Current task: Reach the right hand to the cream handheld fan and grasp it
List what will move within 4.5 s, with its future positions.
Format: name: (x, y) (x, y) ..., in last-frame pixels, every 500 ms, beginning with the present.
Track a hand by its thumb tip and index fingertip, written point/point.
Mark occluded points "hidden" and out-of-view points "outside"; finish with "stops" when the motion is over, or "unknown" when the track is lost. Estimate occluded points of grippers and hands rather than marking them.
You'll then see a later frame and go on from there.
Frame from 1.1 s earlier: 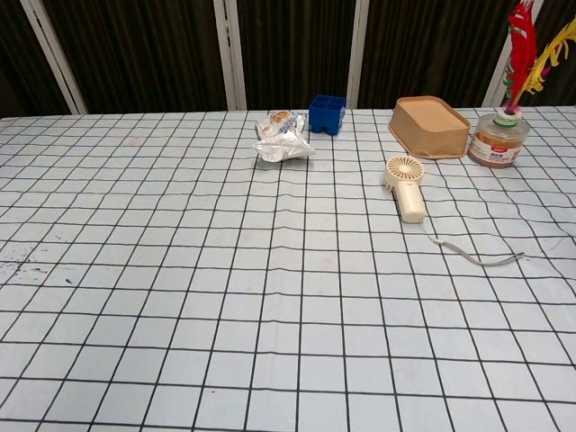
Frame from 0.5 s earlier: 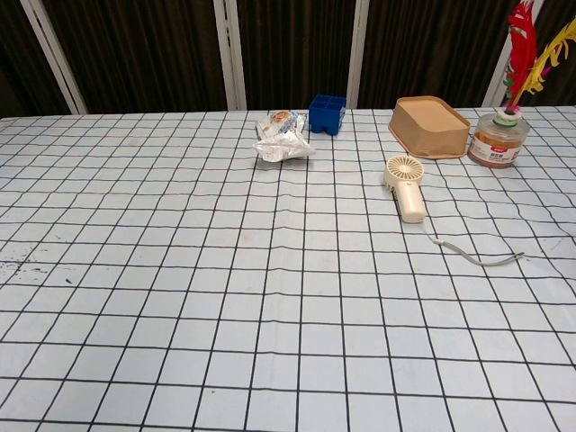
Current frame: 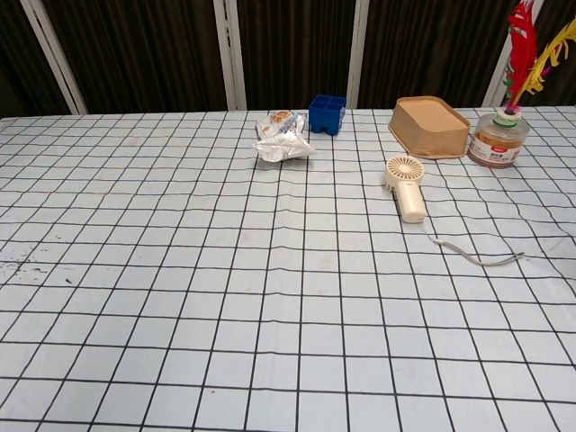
right robot hand: outside (547, 173)/(500, 128) (441, 190)/(408, 158) (431, 206)/(403, 176) (432, 208)/(405, 177) (435, 210)/(409, 179) (431, 213)/(406, 181) (430, 217)/(405, 183) (428, 218)/(404, 184) (437, 157)/(413, 120)

